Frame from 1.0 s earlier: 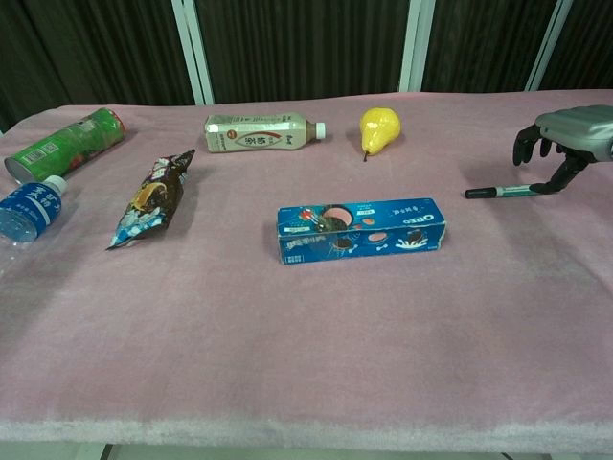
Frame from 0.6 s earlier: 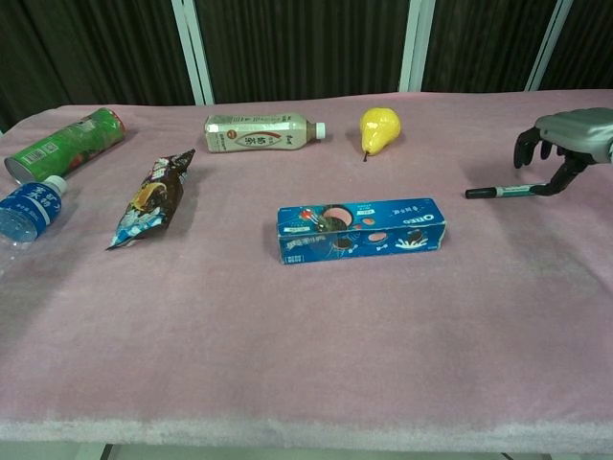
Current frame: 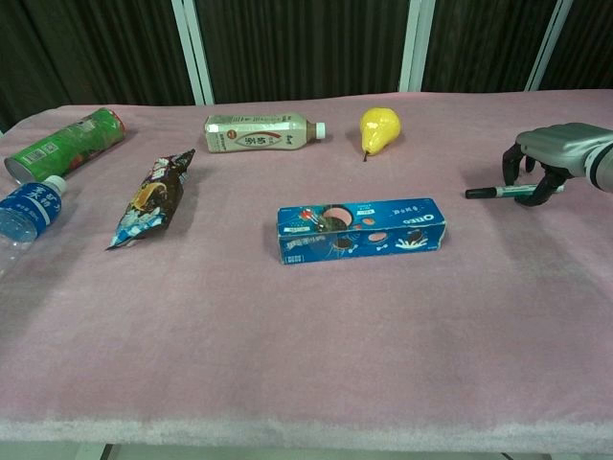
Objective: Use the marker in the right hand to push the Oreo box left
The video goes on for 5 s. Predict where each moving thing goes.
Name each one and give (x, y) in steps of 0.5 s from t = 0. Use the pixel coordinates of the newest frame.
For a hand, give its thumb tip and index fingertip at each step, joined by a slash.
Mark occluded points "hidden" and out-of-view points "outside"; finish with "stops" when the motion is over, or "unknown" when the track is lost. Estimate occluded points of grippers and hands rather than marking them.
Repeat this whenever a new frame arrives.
green and white marker with black cap: (514, 191) (519, 195) (528, 194) (524, 193) (511, 224) (508, 218) (474, 223) (407, 220) (393, 217) (452, 210) (468, 222)
blue Oreo box: (360, 230) (360, 230) (360, 230) (360, 230) (360, 230) (360, 230) (331, 230) (266, 232) (222, 235) (216, 237) (216, 237)
right robot hand: (516, 199)/(510, 184) (518, 201)/(515, 187) (523, 201)/(523, 187) (518, 201)/(520, 186) (511, 234)/(506, 216) (507, 229)/(501, 211) (469, 233)/(463, 216) (403, 229)/(399, 212) (390, 226)/(386, 209) (449, 221)/(443, 202) (474, 226)/(452, 199)

